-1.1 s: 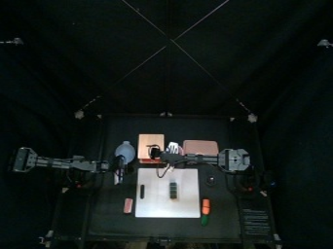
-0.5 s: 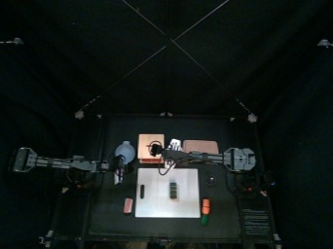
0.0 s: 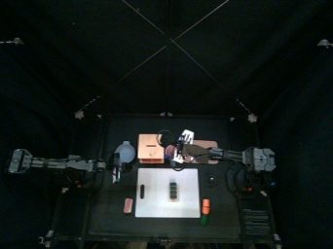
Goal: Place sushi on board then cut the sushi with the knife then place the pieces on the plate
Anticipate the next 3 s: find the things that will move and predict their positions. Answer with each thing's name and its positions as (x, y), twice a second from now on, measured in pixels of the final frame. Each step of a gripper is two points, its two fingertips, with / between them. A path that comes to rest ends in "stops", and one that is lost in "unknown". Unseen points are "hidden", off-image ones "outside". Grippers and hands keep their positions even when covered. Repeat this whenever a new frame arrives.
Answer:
red knife: hidden (186, 159) (184, 164) (180, 174) (178, 177) (176, 178) (174, 179)
robot's left gripper: (134, 167)/(134, 167) (134, 165)/(134, 165) (135, 163)/(135, 163) (142, 165)/(142, 170) (151, 167)/(150, 180) (160, 170)/(158, 183) (163, 171)/(162, 184)
robot's right gripper: (184, 145)/(185, 144) (192, 149)/(192, 147) (193, 160)/(194, 158) (192, 177)/(192, 175) (191, 179)/(191, 177) (189, 179)/(189, 178) (187, 180)/(187, 179)

